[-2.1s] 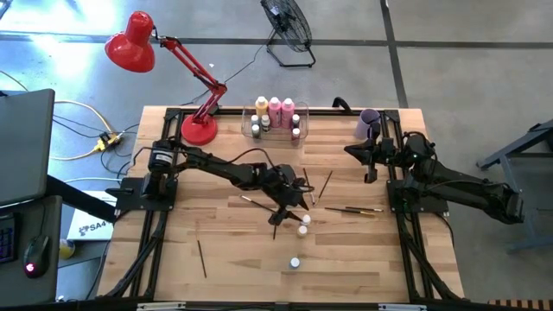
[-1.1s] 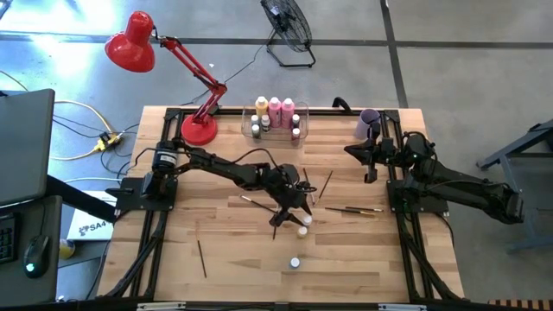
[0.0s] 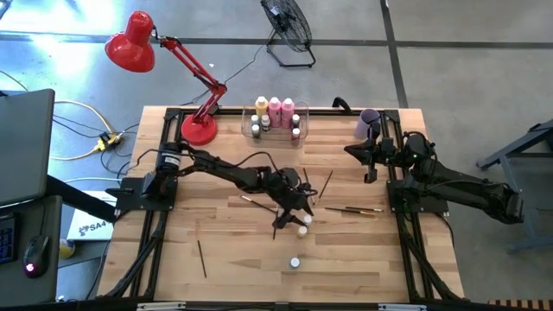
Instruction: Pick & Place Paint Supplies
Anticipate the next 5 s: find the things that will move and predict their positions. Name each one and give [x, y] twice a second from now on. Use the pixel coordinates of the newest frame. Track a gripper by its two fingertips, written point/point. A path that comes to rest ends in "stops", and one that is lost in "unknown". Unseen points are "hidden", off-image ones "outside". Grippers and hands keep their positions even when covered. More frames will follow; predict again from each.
small paint bottle with white cap: [306, 221] [306, 221] [306, 221] [306, 221] [306, 221] [307, 220] [307, 220] [307, 214] [305, 203] [293, 167] [281, 130]
robot's left gripper: [313, 216]/[306, 227] [313, 216]/[307, 226] [313, 216]/[307, 226] [312, 218]/[308, 225] [312, 218]/[308, 224] [312, 218]/[308, 224] [313, 217]/[309, 224] [313, 212]/[309, 218] [311, 200]/[308, 206] [301, 163]/[299, 170] [284, 120]/[284, 126]

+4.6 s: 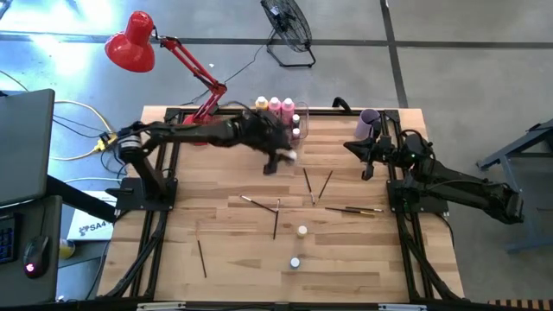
small paint bottle with white cap: [290, 158] [279, 124] [278, 122] [274, 125] [270, 128] [269, 129] [269, 130] [268, 130] [268, 131] [267, 131] hidden
robot's left gripper: [296, 153]/[295, 160] [282, 118]/[284, 124] [280, 113]/[282, 119] [272, 113]/[276, 118] [270, 121]/[274, 125] [269, 124]/[274, 128] [269, 124]/[273, 128] [269, 123]/[274, 128] [269, 120]/[277, 128] [280, 116]/[287, 126] [282, 118]/[289, 127]

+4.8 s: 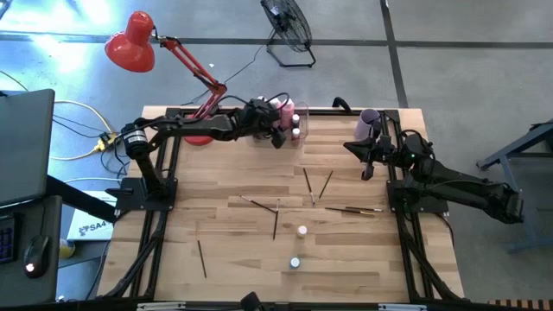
robot's left gripper: [281, 119]/[288, 128] [284, 121]/[290, 131] [271, 132]/[271, 132] [272, 171]/[272, 172] [272, 163]/[272, 164] [262, 155]/[262, 156] [252, 156]/[252, 157] [251, 158]/[251, 159] stops
robot's right gripper: [344, 144]/[344, 143] [344, 143]/[344, 143] [344, 144]/[344, 144] [344, 144]/[344, 144] [344, 144]/[344, 144] [338, 139]/[338, 139] [326, 154]/[327, 154] [321, 181]/[321, 181] [316, 197]/[317, 196] [313, 202]/[315, 200] [311, 196]/[312, 194]

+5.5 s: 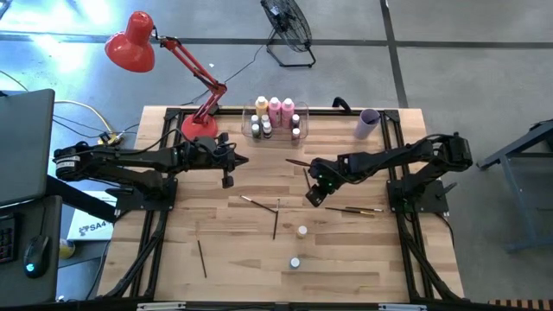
paintbrush with purple tip: [308, 187] [308, 187] [308, 187] [305, 188] [302, 189] [307, 179] [307, 173] [301, 177] [291, 188] [279, 203] [278, 202]
robot's left gripper: [249, 160]/[249, 161] [249, 160]/[249, 161] [248, 160]/[249, 161] [248, 160]/[249, 161] [248, 160]/[249, 161] [249, 160]/[249, 161] [254, 150]/[255, 157] [263, 164]/[263, 173] [268, 176]/[269, 181] [275, 187]/[277, 190] [274, 195]/[276, 198]
robot's right gripper: [311, 195]/[313, 193] [311, 200]/[314, 197] [311, 204]/[314, 201] [314, 201]/[315, 201] [315, 200]/[315, 200] [323, 189]/[323, 189] [327, 181]/[327, 181] [321, 174]/[321, 174] [308, 180]/[308, 180] [298, 193]/[298, 192] [296, 194]/[296, 194]

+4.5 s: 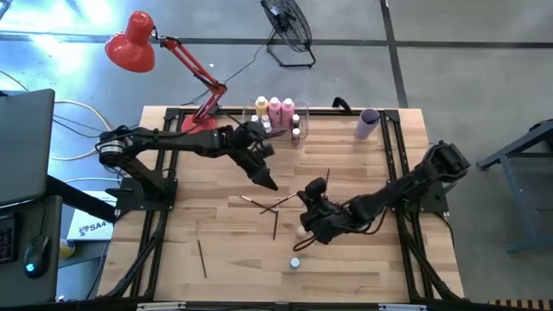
paintbrush with purple tip: [279, 203] [278, 202] [276, 200] [276, 200] [276, 200] [276, 199] [278, 198] [281, 194] [289, 184] [295, 175] [298, 173]
robot's left gripper: [275, 187]/[277, 190] [274, 195]/[276, 198] [273, 200]/[275, 205] [274, 200]/[276, 205] [275, 202]/[276, 203] [275, 203]/[275, 203] [275, 202]/[275, 203] [276, 199]/[276, 200] [290, 186]/[290, 187] [295, 177]/[295, 177] [298, 175]/[298, 175]
robot's right gripper: [298, 193]/[298, 192] [296, 194]/[296, 194] [297, 191]/[297, 191] [296, 191]/[296, 191] [296, 191]/[296, 191] [296, 191]/[296, 191] [302, 190]/[302, 189] [313, 182]/[316, 177] [338, 183]/[340, 178] [334, 189]/[335, 185] [337, 177]/[338, 172]

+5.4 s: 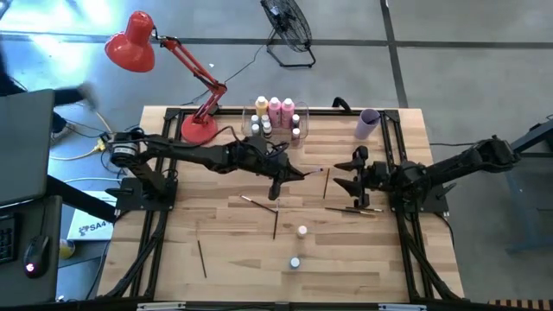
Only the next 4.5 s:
paintbrush with purple tip: [303, 175] [313, 177] [314, 177] [317, 176] [317, 175] [317, 174] [323, 167] [354, 134] hidden hidden
robot's left gripper: [304, 177]/[304, 178] [315, 179]/[315, 180] [316, 179]/[315, 180] [317, 178]/[317, 179] [318, 179]/[318, 180] [319, 175]/[318, 179] [313, 170]/[312, 182] [301, 168]/[300, 180] stops
robot's right gripper: [335, 178]/[334, 166] [328, 175]/[328, 164] [328, 176]/[328, 167] [328, 174]/[328, 169] [328, 173]/[328, 172] [328, 171]/[328, 171] [329, 165]/[329, 165] [355, 131]/[355, 131] [372, 107]/[372, 107] [365, 103]/[366, 103]

